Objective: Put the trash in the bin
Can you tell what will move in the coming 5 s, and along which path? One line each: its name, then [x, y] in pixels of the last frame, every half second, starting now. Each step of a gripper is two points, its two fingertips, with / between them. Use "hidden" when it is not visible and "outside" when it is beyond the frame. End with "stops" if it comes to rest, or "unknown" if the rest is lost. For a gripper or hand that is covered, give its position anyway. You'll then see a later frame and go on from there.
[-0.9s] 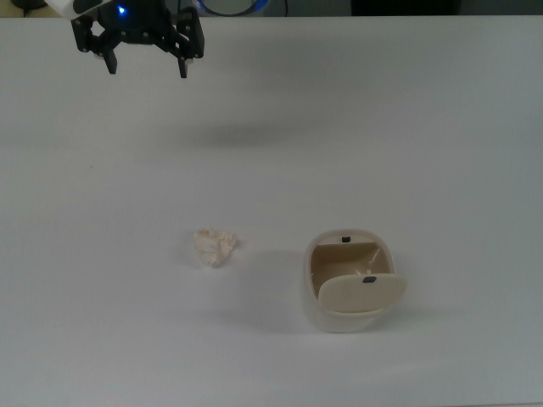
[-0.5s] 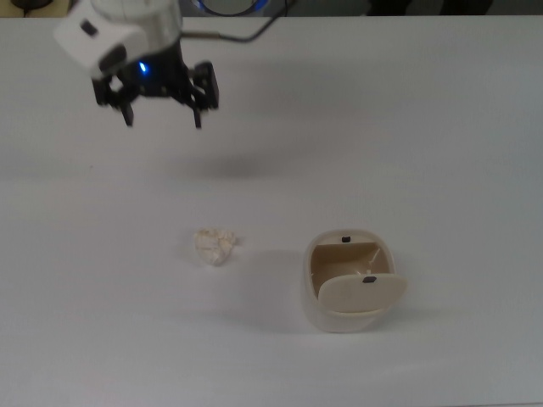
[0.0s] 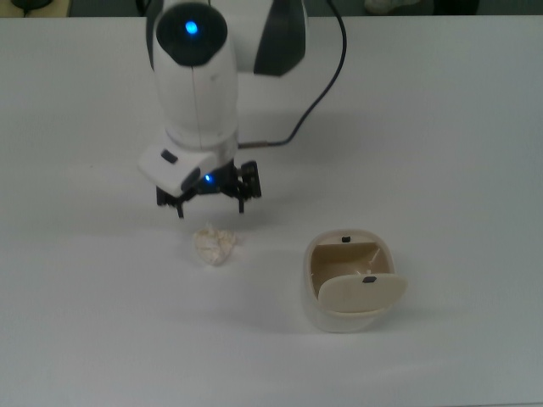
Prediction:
crumpled white tissue: [216, 247] [216, 247] [221, 250] [223, 254] [230, 246] [273, 239] [347, 260] [347, 275] [343, 271] stops
gripper: [184, 210]/[239, 206] [212, 243]/[244, 239] [221, 245]/[224, 245] [219, 247]/[219, 246] [218, 242]/[219, 242] [266, 223]/[267, 223] [358, 240]/[360, 240] [331, 250]/[367, 244] [221, 206]/[281, 206] [163, 98]/[226, 102] [154, 67]/[220, 72]

